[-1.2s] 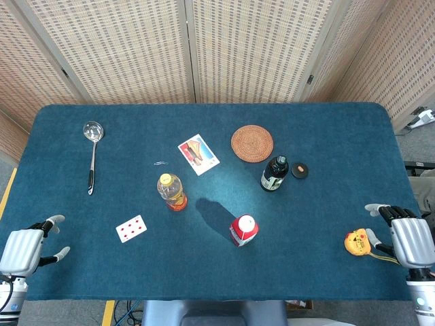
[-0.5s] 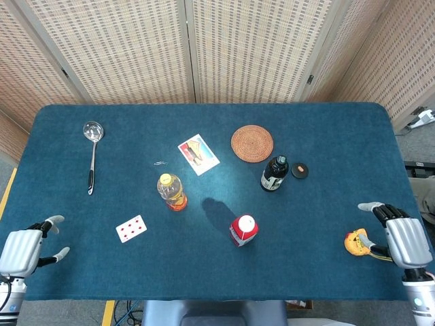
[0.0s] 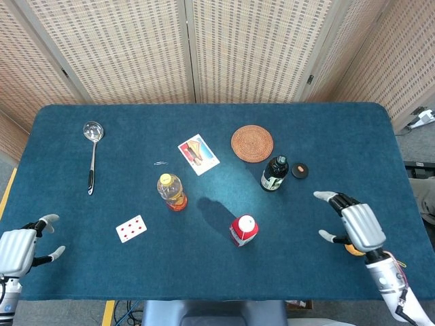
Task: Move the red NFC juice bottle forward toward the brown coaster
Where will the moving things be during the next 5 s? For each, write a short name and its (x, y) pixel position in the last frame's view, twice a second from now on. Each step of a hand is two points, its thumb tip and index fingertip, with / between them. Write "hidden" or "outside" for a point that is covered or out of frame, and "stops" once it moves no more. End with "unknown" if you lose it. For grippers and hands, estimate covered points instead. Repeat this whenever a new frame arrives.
red NFC juice bottle: (243, 230) (243, 230) (243, 230) (243, 230) (243, 230) (244, 226) (244, 211) (238, 195) (233, 185) (230, 180) (229, 182)
left robot hand: (64, 247)/(58, 217) (63, 248)/(56, 218) (61, 247)/(55, 217) (60, 247)/(53, 217) (59, 247)/(53, 217) (59, 247)/(53, 219) (58, 247)/(52, 219) (55, 246)/(48, 219) (51, 245)/(43, 219) (48, 243)/(39, 219) (46, 244)/(36, 219)
right robot hand: (319, 232)/(315, 194) (284, 237)/(272, 201) (267, 238)/(251, 204) (256, 240)/(238, 206) (250, 241)/(233, 209) (247, 237)/(235, 210) (246, 222)/(237, 196) (239, 206)/(232, 180) (233, 196)/(227, 170) (231, 191)/(225, 165) (229, 192)/(223, 166)

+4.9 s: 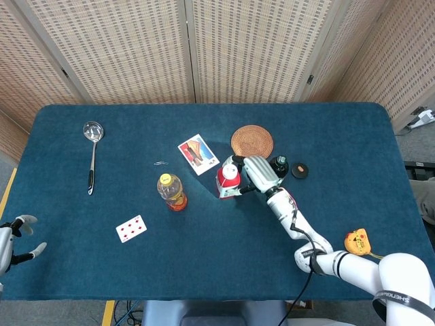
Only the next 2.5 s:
right robot hand: (228, 192)/(223, 166) (229, 192)/(224, 166) (230, 193)/(222, 158) (234, 191)/(226, 146) (256, 194)/(244, 148) (279, 200)/(264, 155)

